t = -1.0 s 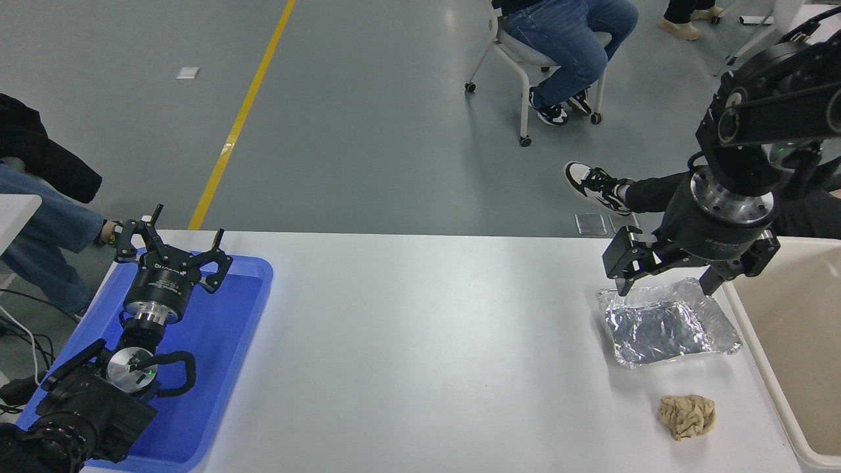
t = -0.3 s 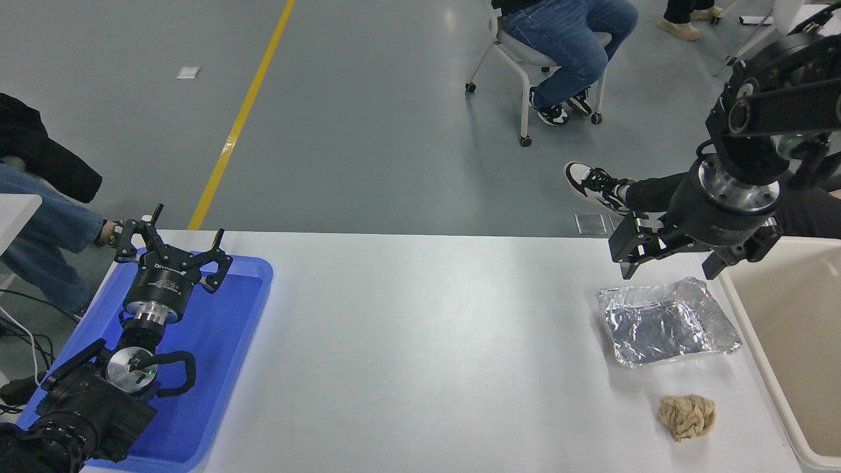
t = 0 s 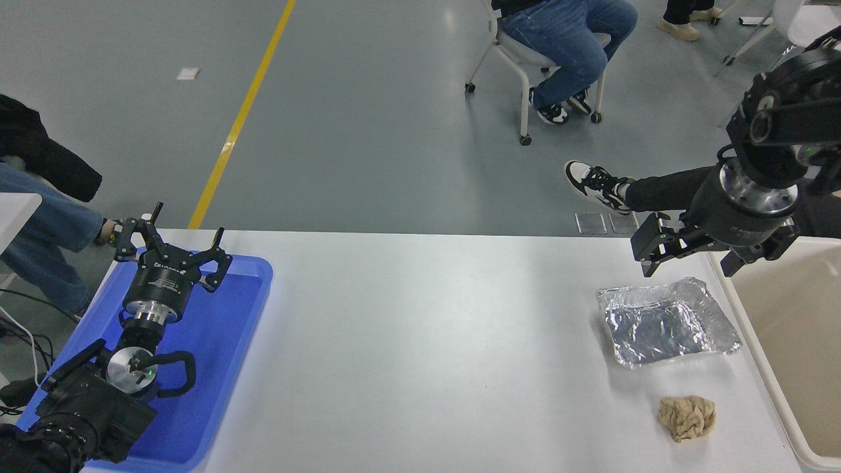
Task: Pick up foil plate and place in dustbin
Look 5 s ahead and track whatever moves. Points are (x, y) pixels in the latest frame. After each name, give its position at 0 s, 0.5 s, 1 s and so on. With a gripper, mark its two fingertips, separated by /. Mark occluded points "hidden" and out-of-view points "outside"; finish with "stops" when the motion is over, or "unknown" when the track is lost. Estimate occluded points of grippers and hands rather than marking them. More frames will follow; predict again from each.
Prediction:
silver foil plate: (668, 325) (668, 325) (668, 325) (666, 324) (652, 321) (641, 319) (633, 303) (667, 268) (727, 234) (743, 225) (808, 215)
robot's right gripper: (653, 268)/(727, 269) (694, 278)/(758, 272) (716, 306)/(777, 301) (699, 318)/(755, 319) (697, 322)/(714, 324) (697, 327)/(697, 327) (689, 295)/(689, 295) (732, 244)/(732, 244) (788, 201)/(788, 201) (818, 194)/(818, 194) outside

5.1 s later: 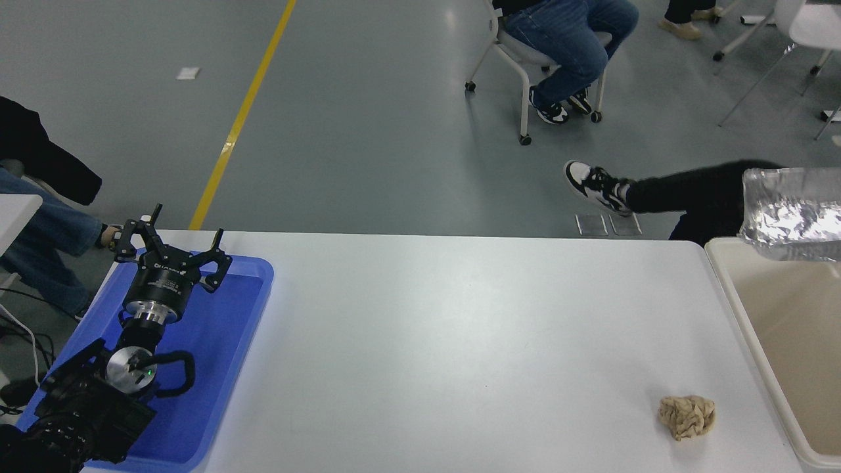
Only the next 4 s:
silver foil plate: (823, 213) (836, 238) (826, 273) (812, 307) hidden hidden hidden hidden hidden
robot's right gripper: outside outside outside outside outside (755, 220)/(805, 253) (631, 201)/(688, 211) (628, 255)/(693, 247) (626, 278)/(700, 266)

